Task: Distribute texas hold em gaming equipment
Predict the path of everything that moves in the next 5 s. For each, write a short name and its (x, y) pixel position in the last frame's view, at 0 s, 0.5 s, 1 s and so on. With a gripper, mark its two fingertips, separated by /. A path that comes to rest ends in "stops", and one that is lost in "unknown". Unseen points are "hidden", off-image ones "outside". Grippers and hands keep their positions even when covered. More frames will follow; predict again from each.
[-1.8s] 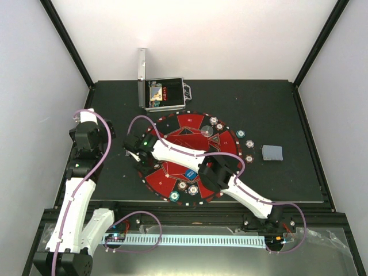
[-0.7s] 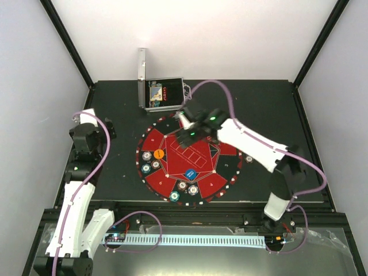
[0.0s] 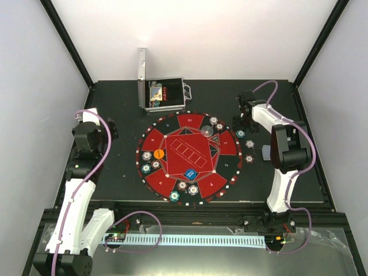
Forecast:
green poker chip stack: (240, 134) (240, 134) (240, 134) (240, 134) (238, 132) (234, 130) (221, 122) (207, 119) (204, 120) stops
right gripper: (235, 129)/(249, 131) (235, 131)/(248, 132) (235, 132)/(246, 133) (236, 133)/(245, 133) (234, 132)/(242, 132) (230, 130)/(239, 129) (217, 122)/(226, 121) (203, 120)/(212, 118) (199, 120)/(208, 118) (198, 120)/(208, 117) (198, 116)/(210, 114)

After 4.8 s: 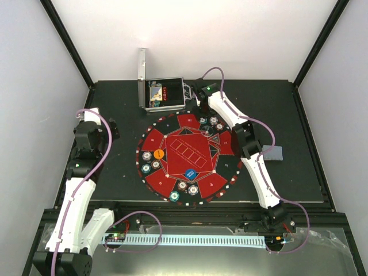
right gripper: (197, 119)/(209, 117) (198, 110)/(210, 108) (264, 135)/(270, 142) (270, 147)/(281, 163) (269, 144)/(278, 162) (269, 142)/(278, 161) (266, 138)/(278, 158) (260, 136)/(277, 154) (255, 142)/(274, 156) (258, 145)/(275, 157) (260, 147)/(277, 159)

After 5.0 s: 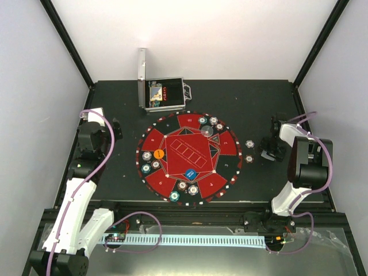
deck of blue-backed cards: (269, 154) (268, 150) (259, 151) (238, 143) (220, 147) (204, 155) (188, 163) (187, 164) stops
left gripper: (116, 120)/(121, 137) (116, 120)/(121, 137) (133, 123)/(135, 138) (163, 133)/(160, 143) (174, 141)/(171, 148) (179, 147)/(177, 153) (183, 153)/(184, 158) (185, 157)/(185, 160) stops
right gripper: (260, 147)/(277, 159) (260, 146)/(274, 155) (252, 145)/(261, 155) (234, 140)/(237, 152) (218, 144)/(220, 156) (203, 152)/(205, 163) (188, 159)/(190, 169) (187, 160)/(188, 171) (186, 160)/(187, 172) stops

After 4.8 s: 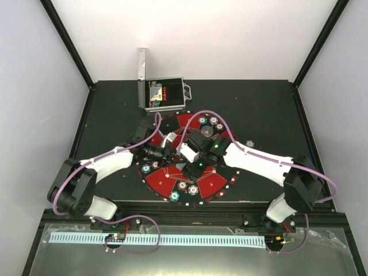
deck of blue-backed cards: (185, 164) (185, 165) (186, 165) (188, 165) (189, 167) (189, 169) (189, 169) (189, 169) (189, 169) (192, 168) (199, 163)
blue-backed playing card: (185, 164) (185, 165) (186, 165) (188, 165) (189, 167) (189, 169) (189, 169) (188, 169) (186, 167) (177, 160) (175, 156)
blue-backed playing card: hidden hidden hidden hidden hidden hidden hidden hidden hidden (193, 167) (199, 163)
left gripper: (185, 157)/(186, 162) (186, 159)/(186, 162) (185, 158)/(186, 162) (185, 157)/(185, 161) (187, 157)/(187, 163) (188, 159)/(187, 165) (188, 161)/(187, 165) (186, 162)/(185, 165) (183, 160)/(182, 163) (172, 154)/(172, 156) (170, 151)/(170, 153)
right gripper: (184, 160)/(184, 171) (184, 161)/(185, 172) (186, 161)/(187, 172) (188, 161)/(189, 172) (189, 163)/(190, 173) (189, 165)/(189, 174) (189, 165)/(189, 175) (189, 165)/(189, 175) (189, 165)/(189, 175) (192, 164)/(191, 175) (199, 160)/(197, 170)

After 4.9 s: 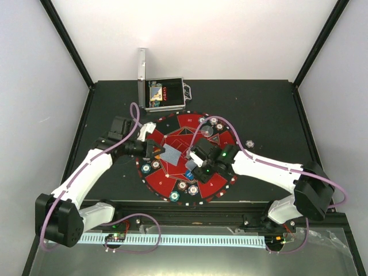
deck of blue-backed cards: (194, 166) (210, 154) (223, 144) (226, 147) (227, 148) (227, 148) (223, 150) (207, 157) (191, 164) (190, 167) (189, 168)
blue-backed playing card: (170, 155) (188, 161) (205, 170) (208, 175) stops
blue-backed playing card: (194, 166) (210, 154) (223, 144) (226, 147) (227, 148) (227, 148) (223, 150) (207, 157) (191, 164) (189, 167) (189, 168)
left gripper: (165, 150)/(164, 152) (186, 154)/(185, 156) (205, 162)/(203, 164) (208, 167)/(206, 169) (206, 168)/(205, 170) (209, 167)/(203, 169) (201, 157)/(192, 159) (181, 142)/(177, 148) (183, 152)/(182, 156) (188, 157)/(186, 162) (190, 159)/(187, 164)
right gripper: (194, 163)/(193, 173) (210, 151)/(208, 161) (223, 142)/(220, 152) (227, 144)/(223, 154) (227, 145)/(224, 155) (227, 145)/(224, 155) (224, 147)/(220, 156) (207, 154)/(205, 164) (192, 161)/(191, 171) (190, 163)/(190, 173) (190, 164)/(189, 174)

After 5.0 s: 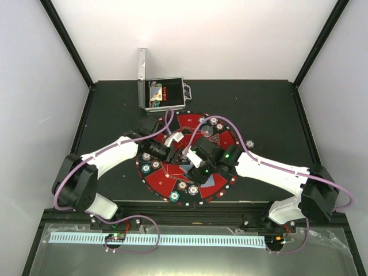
deck of blue-backed cards: (189, 168) (189, 168) (189, 168) (189, 169) (190, 169) (192, 169) (195, 166) (196, 163) stops
blue-backed playing card: (189, 168) (189, 168) (188, 168) (186, 167) (184, 165) (177, 161) (169, 153) (167, 143) (165, 140) stops
left gripper: (190, 159)/(187, 164) (190, 160)/(187, 164) (187, 162)/(186, 164) (185, 161)/(184, 163) (182, 159)/(182, 162) (175, 157)/(174, 159) (166, 148)/(165, 151) (165, 138)/(164, 140) (162, 136)/(161, 138) (160, 136)/(159, 138) (156, 132)/(154, 137)
right gripper: (190, 164)/(189, 174) (190, 164)/(189, 174) (190, 164)/(189, 175) (191, 165)/(190, 175) (191, 165)/(191, 175) (193, 165)/(192, 175) (195, 163)/(194, 173) (196, 160)/(195, 170) stops

